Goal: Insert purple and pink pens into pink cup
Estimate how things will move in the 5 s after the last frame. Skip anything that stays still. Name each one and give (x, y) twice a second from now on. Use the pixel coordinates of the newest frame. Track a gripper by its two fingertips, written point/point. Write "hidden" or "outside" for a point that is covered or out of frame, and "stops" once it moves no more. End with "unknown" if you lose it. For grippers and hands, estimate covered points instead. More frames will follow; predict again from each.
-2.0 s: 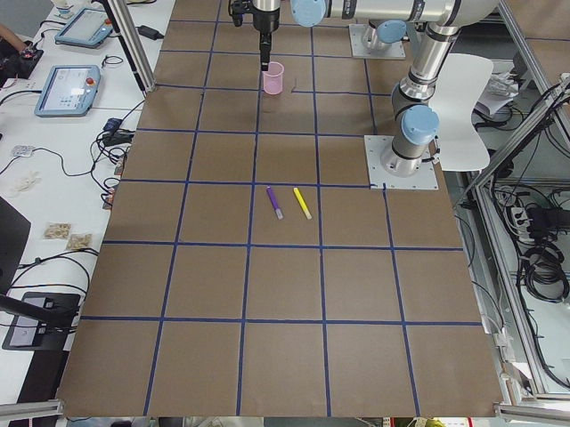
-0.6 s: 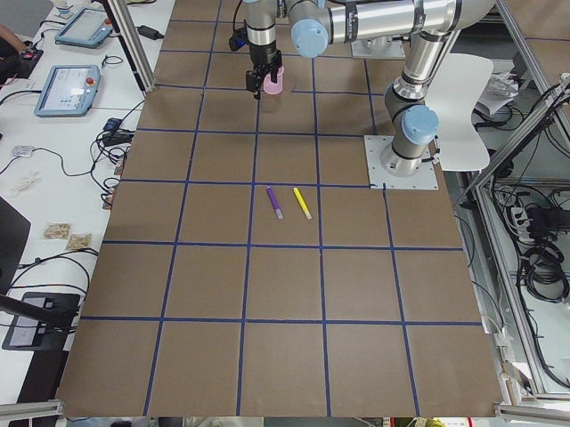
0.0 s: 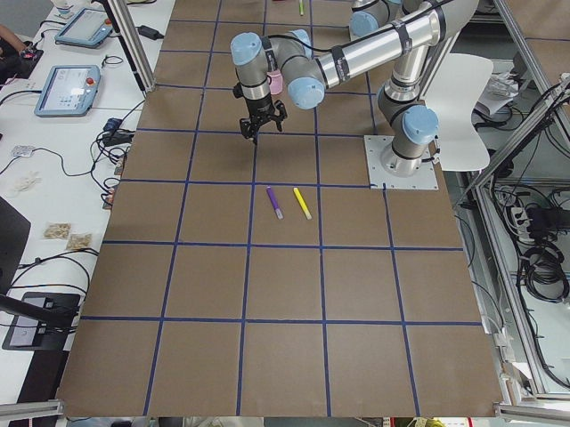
purple pen: (274, 202) (274, 202) (274, 202) (274, 202) (274, 202) (274, 202) (274, 202) (273, 202) (273, 203) (265, 180) (257, 153)
pink pen: hidden hidden hidden hidden hidden hidden (266, 9) (266, 30) (267, 51) hidden hidden
robot's left gripper: (257, 141)/(279, 128) (255, 162)/(279, 155) (253, 181)/(277, 175) (259, 192)/(280, 186) (262, 196)/(281, 189) (264, 197)/(281, 191) (266, 197)/(280, 192) (271, 197)/(276, 195) (270, 195)/(273, 194) (264, 188)/(268, 187) (251, 158)/(254, 157)
robot's right gripper: outside outside (277, 3)/outside (277, 1)/outside outside outside (254, 2)/(252, 1) (262, 34)/(261, 33) (263, 52)/(262, 51) (260, 58)/(259, 56) (255, 54)/(253, 46)

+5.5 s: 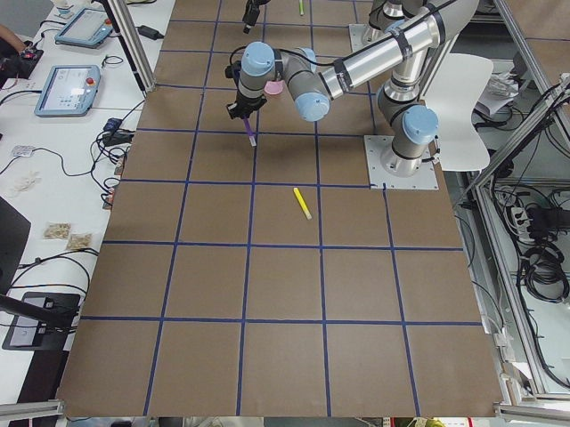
purple pen: (249, 130) (252, 90) (255, 63) (260, 63) (265, 63) (269, 68) (273, 73) stops
robot's left gripper: (242, 121)/(245, 120) (243, 72)/(246, 70) (245, 49)/(248, 47) (250, 38)/(253, 36) (257, 47)/(259, 45) (262, 53)/(264, 52) (259, 57)/(268, 50) (244, 55)/(260, 39) (235, 47)/(247, 28) (245, 55)/(255, 35) (265, 71)/(272, 53)
robot's right gripper: (244, 35)/(243, 25) (257, 9)/outside outside stops

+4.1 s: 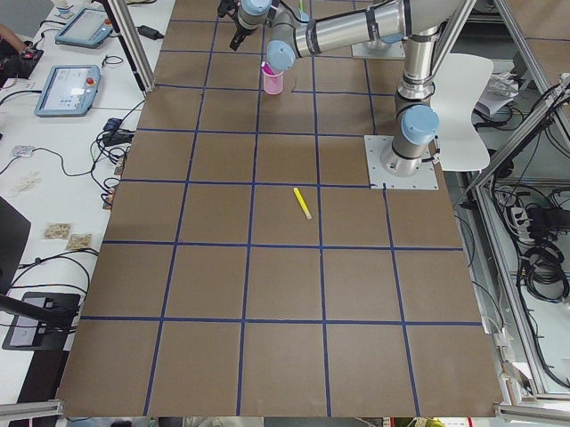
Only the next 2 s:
robot's left gripper: (235, 47)/(247, 27) (247, 57)/(257, 38) (266, 73)/(273, 55) (260, 80)/(264, 62) (253, 77)/(256, 59)

